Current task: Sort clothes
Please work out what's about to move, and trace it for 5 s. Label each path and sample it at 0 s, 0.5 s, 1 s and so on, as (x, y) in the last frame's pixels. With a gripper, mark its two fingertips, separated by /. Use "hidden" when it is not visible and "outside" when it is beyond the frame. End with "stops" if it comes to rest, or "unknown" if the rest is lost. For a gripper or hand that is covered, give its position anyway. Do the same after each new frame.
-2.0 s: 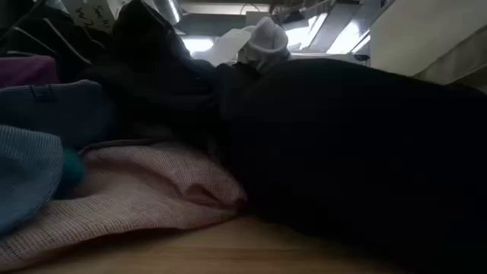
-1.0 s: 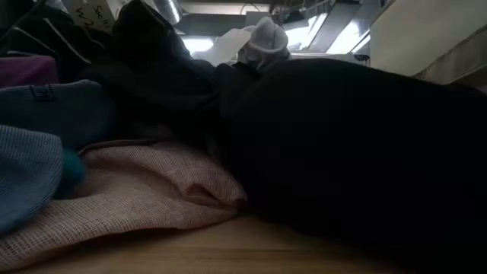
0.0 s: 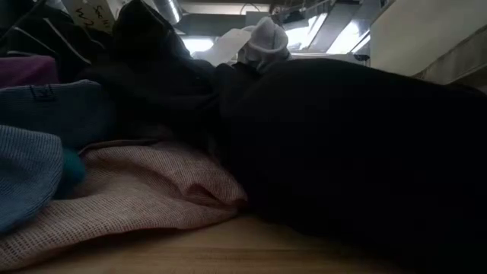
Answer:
robot's left gripper: (124, 68)/(123, 68) (124, 68)/(123, 68) (124, 43)/(124, 43) outside outside outside outside (190, 42)/(187, 32) (172, 80)/(167, 74) (170, 79)/(168, 77) (201, 24)/(201, 23)
robot's right gripper: (390, 66)/(389, 67) (390, 66)/(389, 67) (389, 64)/(389, 64) (390, 60)/(389, 61) (391, 50)/(390, 51) (391, 50)/(390, 51) (391, 54)/(390, 55) (392, 67)/(391, 68) (392, 68)/(391, 69) (391, 68)/(390, 69) (394, 45)/(393, 46)

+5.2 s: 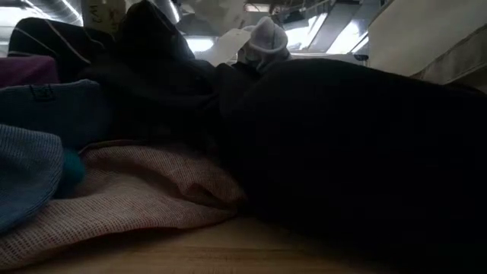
white sock with tag: (216, 12) (265, 12) (272, 16) (271, 15) (272, 13) (312, 23) hidden hidden hidden hidden hidden
robot's left gripper: outside outside outside outside outside (245, 8)/(248, 1) (216, 51)/(218, 44) (209, 59)/(211, 52) (209, 50)/(209, 40) (151, 47)/(150, 30) (132, 61)/(130, 41)
robot's right gripper: (398, 21)/(397, 22) outside outside/(328, 4) (275, 0)/(276, 8) outside outside (363, 46)/(364, 45) (365, 80)/(370, 77) (357, 32)/(357, 43) (355, 41)/(352, 53) (352, 37)/(349, 49)

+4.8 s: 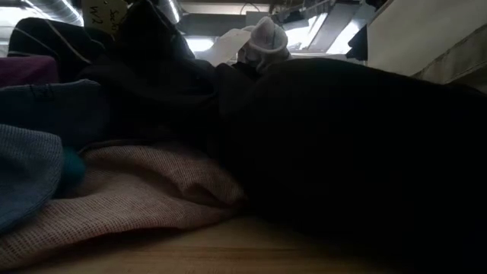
light striped sock: hidden hidden hidden (229, 14) (250, 14) (261, 15) (269, 16) (314, 32) hidden hidden hidden
black sock with tag: (151, 35) (151, 35) (172, 39) (202, 46) stops
robot's left gripper: (131, 59)/(130, 41) (129, 67)/(128, 57) (161, 15)/(161, 15) outside outside outside outside (228, 21)/(231, 15) (227, 32)/(230, 27) (228, 34)/(230, 29) (248, 13)/outside
robot's right gripper: (352, 37)/(349, 49) (350, 35)/(347, 47) (346, 33)/(344, 45) (308, 10)/(303, 27) outside/(272, 16) (264, 2)/(262, 15) (268, 0)/(268, 1) (325, 15)/(325, 15) (363, 54)/(364, 54) (359, 69)/(369, 66) (354, 67)/(363, 66)

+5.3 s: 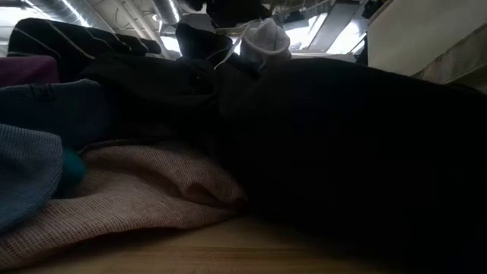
light striped sock with tag: (265, 46) (257, 58) (251, 63) (266, 51) (280, 38) (287, 33) (287, 32) (299, 31) (317, 29) hidden hidden
black sock with tag: (202, 47) (195, 56) (187, 65) (194, 62) (201, 58) stops
robot's left gripper: (270, 12)/outside (268, 61)/(261, 47) (243, 72)/(237, 63) (270, 31)/(270, 31) outside outside outside (276, 0)/outside (240, 33)/(243, 25) (220, 57)/(221, 50) (197, 74)/(199, 67)
robot's right gripper: (353, 66)/(361, 65) (352, 65)/(359, 66) (352, 65)/(359, 66) (342, 49)/(346, 55) (331, 1)/(321, 22) (301, 20)/(291, 33) (281, 24)/(280, 26) (288, 21)/(288, 21) (335, 40)/(335, 40) (356, 76)/(360, 74) (356, 86)/(366, 82)

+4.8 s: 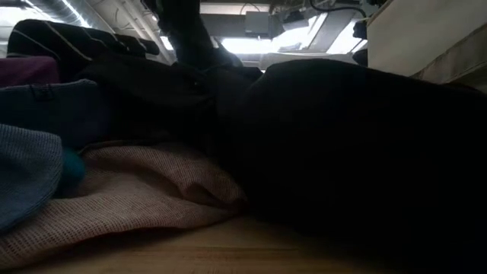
white sock: hidden hidden hidden hidden hidden hidden (137, 29) (179, 26) (228, 41) (258, 51) (266, 40)
robot's left gripper: (213, 63)/(215, 56) (180, 79)/(181, 72) (142, 76)/(142, 66) (125, 95)/(125, 88) (104, 69)/(101, 53) (100, 96)/(97, 87) (125, 62)/(125, 62) outside (239, 27)/(239, 27) (260, 31)/(260, 31) (267, 9)/(267, 9)
robot's right gripper: (354, 81)/(363, 76) (360, 80)/(368, 81) (353, 75)/(361, 76) (353, 75)/(361, 77) (351, 74)/(359, 75) (349, 72)/(357, 74) (350, 73)/(358, 74) (348, 71)/(355, 74) (333, 49)/(336, 59) (324, 22)/(319, 40) (303, 16)/(297, 33)

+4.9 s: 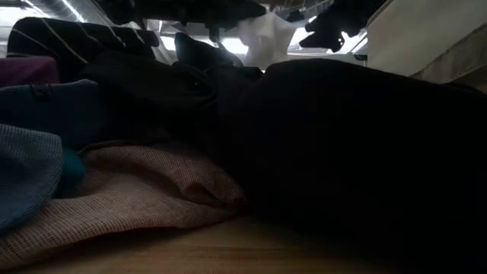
white sock: (266, 41) (267, 37) (266, 36) (290, 28) (336, 41) (362, 59) hidden hidden hidden hidden hidden
robot's left gripper: (266, 11)/(266, 11) (267, 6)/(267, 6) (267, 6)/(267, 6) (241, 12)/(243, 3) (200, 29)/(201, 20) (204, 48)/(206, 41) (218, 56)/(220, 50) (244, 76)/(249, 71) (265, 131)/(272, 129) (251, 173)/(257, 174) (259, 177)/(259, 177)
robot's right gripper: (307, 20)/(302, 36) (277, 5)/(272, 22) (265, 13)/(264, 14) (286, 7)/(286, 8) (346, 22)/(346, 23) (370, 48)/(371, 48) (364, 73)/(371, 67) (367, 63)/(377, 58) stops

